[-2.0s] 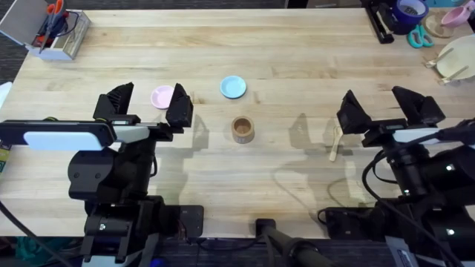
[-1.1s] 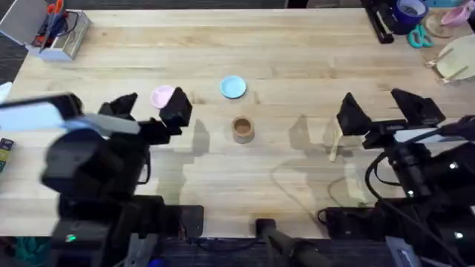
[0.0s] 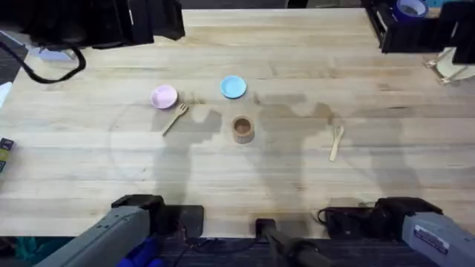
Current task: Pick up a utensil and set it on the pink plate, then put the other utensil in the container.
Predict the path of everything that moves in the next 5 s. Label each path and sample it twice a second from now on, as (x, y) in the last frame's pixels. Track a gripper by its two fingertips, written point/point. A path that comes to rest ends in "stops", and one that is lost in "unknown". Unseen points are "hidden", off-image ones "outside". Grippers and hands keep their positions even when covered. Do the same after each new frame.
robot's left gripper: (121, 40)/(171, 33) (121, 42)/(171, 34) (123, 56)/(172, 49) (138, 80)/(181, 75) (149, 108)/(186, 104) (158, 114)/(191, 115) (151, 111)/(184, 112) (156, 117)/(187, 118) (157, 119)/(187, 120) (167, 119)/(176, 120) (172, 119)/(173, 119)
robot's right gripper: (386, 41)/(439, 40) (373, 39)/(420, 40) stops

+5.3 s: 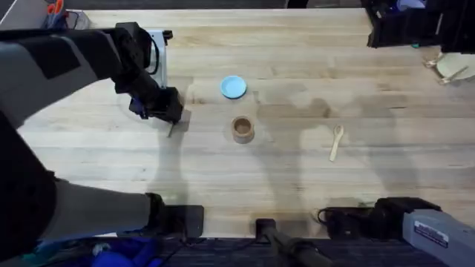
wooden fork: (175, 119) (179, 119) (177, 105) (162, 90) (157, 87) (159, 88) (162, 92) (163, 94) stops
robot's left gripper: (172, 119)/(173, 119) (175, 119)/(175, 119) (179, 110)/(179, 110) (163, 85)/(163, 85) (153, 83)/(153, 83) (158, 87)/(158, 87) (162, 94)/(162, 94) (162, 94)/(163, 94) (147, 93)/(177, 96) (148, 93)/(178, 95) (138, 83)/(171, 87)

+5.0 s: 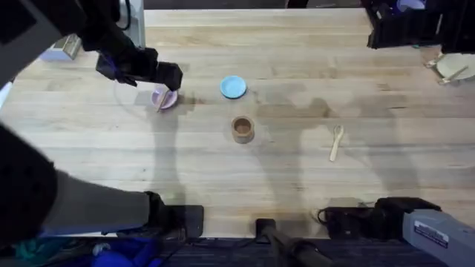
robot's left gripper: (138, 83)/(171, 87) (124, 67)/(164, 72) (121, 63)/(163, 70) stops
robot's right gripper: (373, 40)/(420, 39) (373, 43)/(419, 42) (360, 65)/(402, 70) (337, 99)/(372, 108) (326, 123)/(358, 136) (325, 123)/(358, 139) (319, 130)/(351, 147) (323, 135)/(353, 154) (327, 139)/(348, 152) (334, 144)/(338, 147) (336, 145)/(336, 145)

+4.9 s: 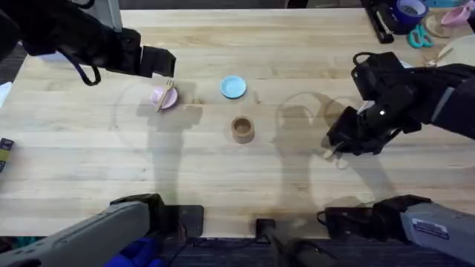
wooden spoon: (340, 144) (340, 144) (338, 143) (338, 143) (338, 130) (330, 101) (309, 78) (288, 56) (275, 55) (262, 54) (249, 53)
robot's left gripper: (121, 64)/(163, 70) (121, 64)/(163, 70) (121, 64)/(163, 70) (121, 64)/(163, 70) (121, 64)/(163, 70) (121, 64)/(163, 70) (121, 64)/(163, 70) (121, 64)/(163, 70) (145, 53)/(177, 75) (153, 49)/(176, 78) (165, 56)/(183, 88)
robot's right gripper: (336, 145)/(336, 145) (333, 145)/(339, 149) (334, 146)/(335, 147) (335, 146)/(335, 146) (335, 131)/(335, 131) (331, 100)/(332, 100) (313, 83)/(313, 83) (288, 63)/(288, 63) (275, 57)/(275, 57) (269, 51)/(269, 50) (251, 62)/(251, 62)

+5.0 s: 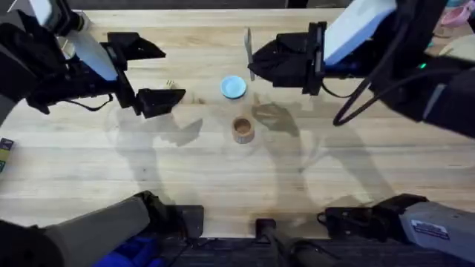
wooden spoon: (249, 53) (226, 70) (220, 75) (223, 96) (226, 102) (226, 108) (227, 108) (225, 100) (226, 95) (231, 96) (235, 97)
robot's left gripper: (165, 56)/(183, 88) (169, 73)/(185, 102) (176, 82)/(189, 107) stops
robot's right gripper: (251, 62)/(251, 62) (229, 78)/(229, 78) (222, 82)/(222, 82) (224, 102)/(224, 102) (227, 108)/(227, 107) (226, 111)/(226, 111) (228, 113)/(228, 113) (224, 101)/(224, 101) (223, 96)/(223, 96) (231, 103)/(231, 102) (238, 103)/(238, 103)

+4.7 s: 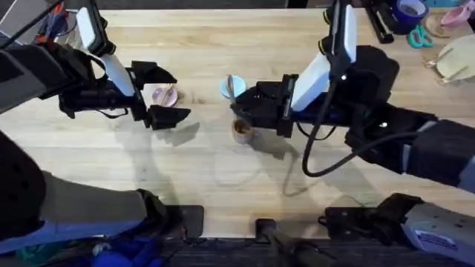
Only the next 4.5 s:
wooden spoon: (232, 96) (237, 98) (240, 101) (238, 106) (239, 109) (239, 113) (239, 116) (238, 117) stops
robot's right gripper: (234, 104)/(234, 103) (240, 104)/(240, 104) (240, 106)/(240, 105) (239, 111)/(240, 111) (240, 115)/(240, 115) (241, 118)/(241, 118) (241, 121)/(242, 117) (234, 134)/(246, 104) (230, 133)/(242, 102) (247, 119)/(263, 88)

